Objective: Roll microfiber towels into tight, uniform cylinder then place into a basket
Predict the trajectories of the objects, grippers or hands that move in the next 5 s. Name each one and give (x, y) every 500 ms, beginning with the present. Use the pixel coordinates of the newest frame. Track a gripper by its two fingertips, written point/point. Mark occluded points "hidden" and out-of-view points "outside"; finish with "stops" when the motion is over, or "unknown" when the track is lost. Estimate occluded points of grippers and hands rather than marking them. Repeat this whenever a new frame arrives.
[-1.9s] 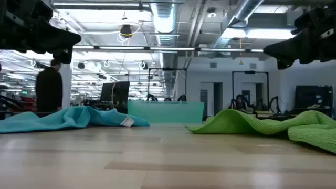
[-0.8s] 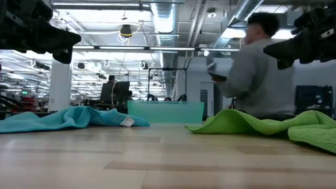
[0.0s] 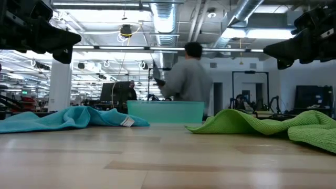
left gripper: (81, 38)/(79, 39) (81, 38)/(79, 39) (81, 38)/(79, 39) (81, 38)/(79, 39) (81, 38)/(79, 39) outside outside outside outside (58, 66)/(71, 49) outside
right gripper: (264, 50)/(266, 51) (264, 50)/(266, 51) (263, 50)/(265, 51) (263, 50)/(265, 51) (262, 50)/(265, 51) (262, 49)/(265, 51) (262, 49)/(265, 51) (263, 49)/(265, 50) (263, 48)/(265, 49) (263, 46)/(265, 48) (263, 43)/(265, 45)

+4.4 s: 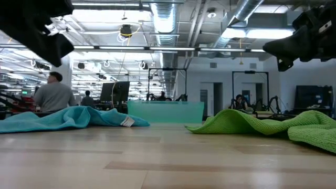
blue microfiber towel: (68, 119) (68, 119) (68, 119) (67, 119) (64, 116) (60, 111) (60, 98) (60, 84) (60, 74) stops
left gripper: (58, 66)/(71, 49) outside outside outside outside (1, 96)/(10, 87) outside outside outside outside outside
right gripper: (263, 47)/(265, 49) (263, 43)/(265, 45) (263, 40)/(265, 42) (263, 35)/(265, 37) (263, 27)/(265, 29) (261, 21)/(263, 23) (247, 21)/(249, 22) (234, 20)/(236, 22) (218, 20)/(220, 21) (193, 18)/(195, 20) (169, 17)/(171, 19)

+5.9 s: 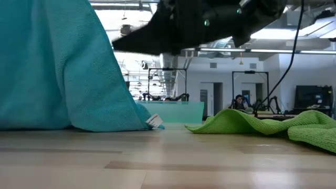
blue microfiber towel: (62, 74) (69, 72) (76, 71) (74, 70) (72, 71) (71, 72) (69, 73) (66, 73) (64, 74) (62, 73) (64, 72)
right gripper: (112, 45)/(115, 46) (120, 68)/(125, 67) (129, 92)/(136, 88) (137, 104)/(143, 98) (142, 110)/(147, 103) (152, 109)/(154, 103) (157, 100)/(158, 97) (156, 105)/(158, 101) (152, 105)/(155, 103) (140, 85)/(142, 94) (131, 72)/(135, 84)

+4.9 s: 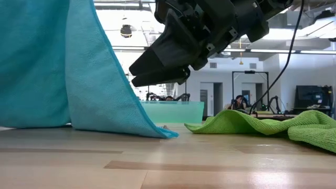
blue microfiber towel: (63, 72) (69, 72) (79, 72) (80, 75) (75, 76) (72, 75) (81, 69) (103, 66) (116, 76) (119, 78) (122, 80)
left gripper: outside outside outside outside outside outside outside outside (64, 10)/(67, 9) (65, 16)/(68, 15) (66, 22)/(69, 21)
right gripper: (130, 70)/(133, 83) (134, 81)/(145, 89) (145, 98)/(155, 101) (149, 132)/(153, 128) (164, 124)/(168, 121) (176, 101)/(179, 99) (177, 30)/(180, 28) (181, 21)/(184, 20) (185, 23)/(187, 21) (187, 24)/(190, 22) (190, 25)/(193, 23)

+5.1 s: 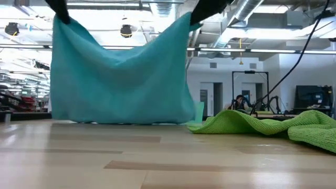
blue microfiber towel: (123, 80) (101, 88) (103, 79) (110, 71) (112, 75) (111, 79) (115, 74) (120, 68) (112, 86) (101, 105) (95, 107)
left gripper: (66, 23)/(69, 22) (12, 37)/(14, 35) (4, 27)/(7, 25) (6, 17)/(9, 15) outside (15, 12)/(18, 10) outside outside outside (0, 32)/(4, 31) (2, 47)/(5, 45)
right gripper: (191, 25)/(193, 23) (202, 61)/(205, 59) (214, 34)/(218, 32) (227, 14)/(231, 13) (229, 25)/(232, 23) (219, 23)/(223, 22) outside outside outside (210, 81)/(214, 78) (203, 95)/(207, 92)

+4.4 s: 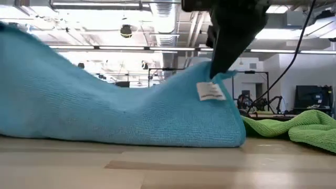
blue microfiber towel: (102, 105) (96, 107) (90, 108) (92, 111) (93, 109) (107, 117) (120, 125) (115, 127) stops
left gripper: (0, 29)/(3, 28) (2, 44)/(5, 42) (4, 58)/(7, 56) (12, 62)/(15, 61) (7, 64)/(10, 62) (6, 65)/(10, 63) (7, 66)/(12, 64) (18, 67)/(22, 65) (47, 57)/(51, 55) (77, 53)/(81, 51) (97, 63)/(101, 61)
right gripper: (212, 78)/(216, 76) (204, 92)/(208, 90) (197, 106)/(201, 104) (193, 103)/(196, 102) (193, 103)/(196, 102) (191, 103)/(195, 102) (189, 103)/(192, 101) (188, 101)/(191, 100) (210, 100)/(213, 98) (245, 111)/(250, 108) (273, 110)/(277, 107)

